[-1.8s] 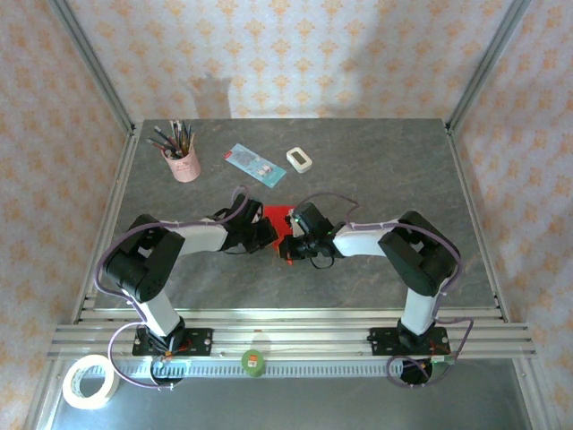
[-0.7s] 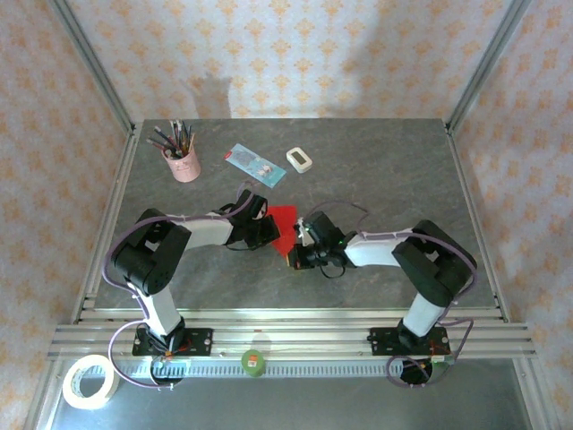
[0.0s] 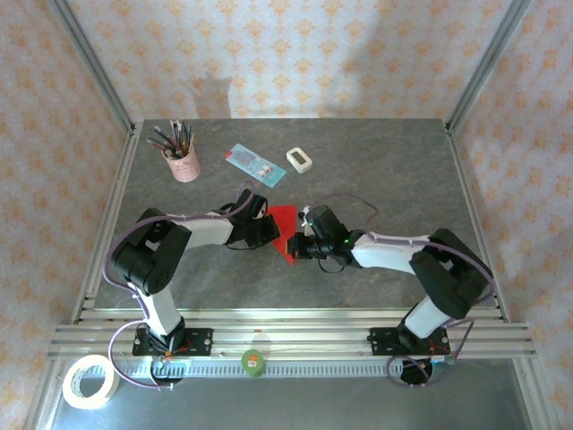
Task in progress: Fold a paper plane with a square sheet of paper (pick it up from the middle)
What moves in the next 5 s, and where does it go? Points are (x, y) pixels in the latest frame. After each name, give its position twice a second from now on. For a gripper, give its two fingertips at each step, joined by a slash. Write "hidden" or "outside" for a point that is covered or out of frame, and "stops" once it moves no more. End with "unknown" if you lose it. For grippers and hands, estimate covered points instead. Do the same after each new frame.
robot's left gripper: (276, 236)/(277, 236) (278, 234)/(278, 233) (281, 239)/(281, 239) (278, 240)/(278, 240) (259, 228)/(260, 227) (254, 217)/(262, 212) (250, 221)/(269, 208) (253, 223)/(273, 211) (261, 236)/(277, 225) (268, 239)/(278, 232) (271, 235)/(279, 229)
robot's right gripper: (288, 248)/(288, 248) (288, 252)/(288, 252) (288, 252)/(288, 252) (289, 253)/(289, 253) (292, 252)/(292, 252) (290, 242)/(296, 242) (290, 237)/(296, 239) (289, 236)/(294, 238) (292, 238)/(297, 241) stops

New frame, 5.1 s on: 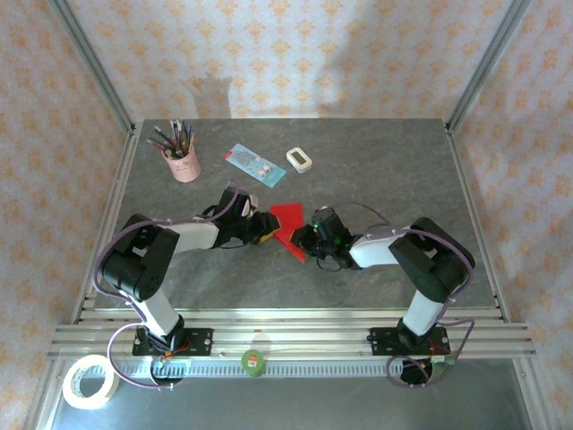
red folded paper: (287, 228) (288, 228) (288, 228) (288, 229) (287, 229) (281, 222) (277, 221) (275, 222) (274, 223) (272, 224) (269, 226)
robot's left gripper: (272, 233)/(280, 227) (272, 236)/(280, 230) (276, 231)/(282, 225) (280, 232)/(286, 227) (282, 232)/(286, 229) (279, 226)/(279, 226) (275, 222)/(275, 222) (276, 225)/(276, 225) (276, 225)/(276, 225) (276, 222)/(278, 221) (251, 210)/(258, 203)
robot's right gripper: (293, 239)/(297, 241) (294, 240)/(297, 242) (295, 241)/(297, 242) (294, 241)/(297, 242) (294, 241)/(296, 242) (294, 229)/(303, 229) (287, 239)/(298, 234) (282, 241)/(291, 236) (285, 240)/(293, 236) (288, 239)/(291, 237) (284, 245)/(286, 243)

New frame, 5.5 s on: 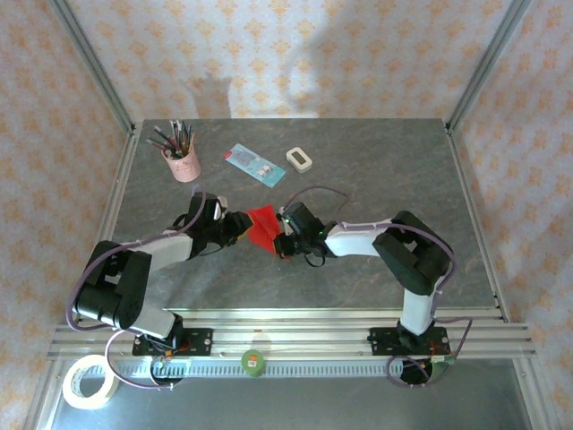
robot's left gripper: (247, 229)/(253, 223) (257, 235)/(262, 230) (259, 238)/(267, 231) (260, 238)/(270, 232) (261, 238)/(272, 231) (261, 238)/(273, 231) (261, 239)/(273, 232) (261, 239)/(273, 232) (261, 239)/(273, 232) (261, 239)/(273, 232) (261, 234)/(274, 227)
robot's right gripper: (277, 246)/(278, 246) (272, 248)/(273, 248) (272, 250)/(272, 250) (272, 250)/(274, 250) (276, 254)/(278, 255) (277, 257)/(279, 258) (277, 257)/(281, 258) (276, 250)/(281, 251) (274, 248)/(278, 249) stops

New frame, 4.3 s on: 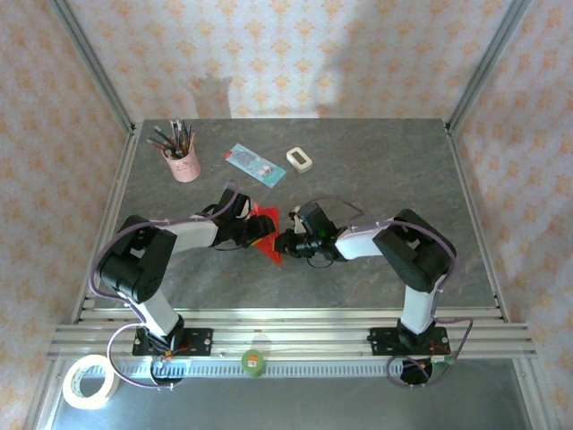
robot's left gripper: (261, 239)/(273, 232) (261, 237)/(274, 230) (261, 220)/(270, 214) (272, 225)/(273, 225) (275, 230)/(276, 230) stops
robot's right gripper: (274, 248)/(276, 248) (276, 250)/(276, 250) (276, 250)/(276, 250) (277, 251)/(277, 251) (278, 252)/(278, 252) (280, 255)/(282, 256) (282, 259)/(284, 260) (282, 260)/(284, 260) (283, 260)/(284, 260) (281, 258)/(284, 259) (278, 240)/(285, 242)

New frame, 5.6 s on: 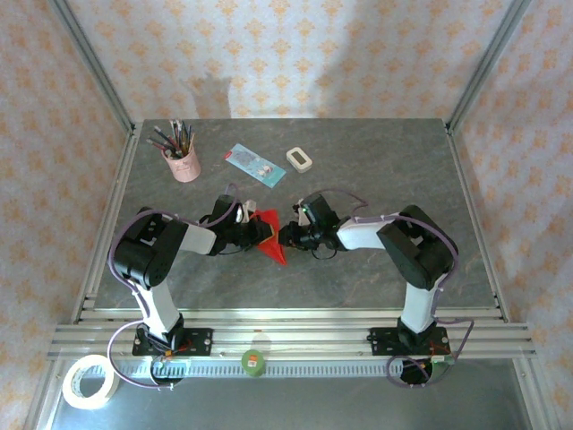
robot's right gripper: (278, 241)/(284, 243) (280, 242)/(284, 243) (281, 243)/(284, 243) (281, 243)/(284, 243) (281, 242)/(284, 243) (279, 238)/(286, 239) (273, 246)/(274, 246) (273, 252)/(274, 252) (274, 253)/(275, 253) (276, 254)/(276, 254) (280, 260)/(281, 260)

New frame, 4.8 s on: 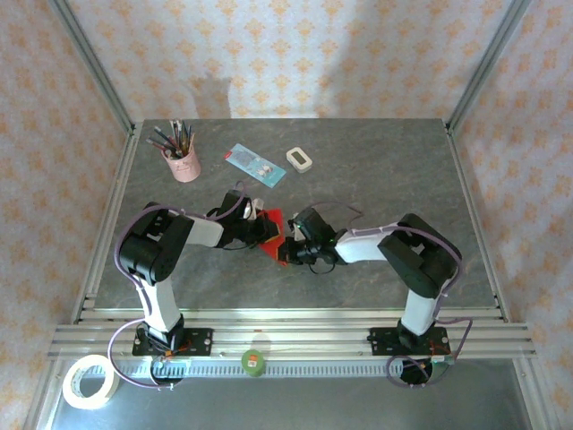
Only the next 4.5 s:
robot's left gripper: (279, 234)/(279, 234) (279, 234)/(279, 234) (279, 234)/(280, 234) (287, 236)/(287, 236) (290, 238)/(291, 238) (290, 229)/(291, 229) (289, 243)/(289, 243) (285, 235)/(285, 235) (274, 221)/(274, 221) (258, 206)/(258, 206)
robot's right gripper: (278, 257)/(279, 257) (281, 261)/(281, 261) (285, 265)/(286, 265) (293, 251)/(294, 251) (291, 254)/(291, 254) (292, 255)/(293, 255) (293, 255)/(293, 255) (295, 253)/(296, 253) stops

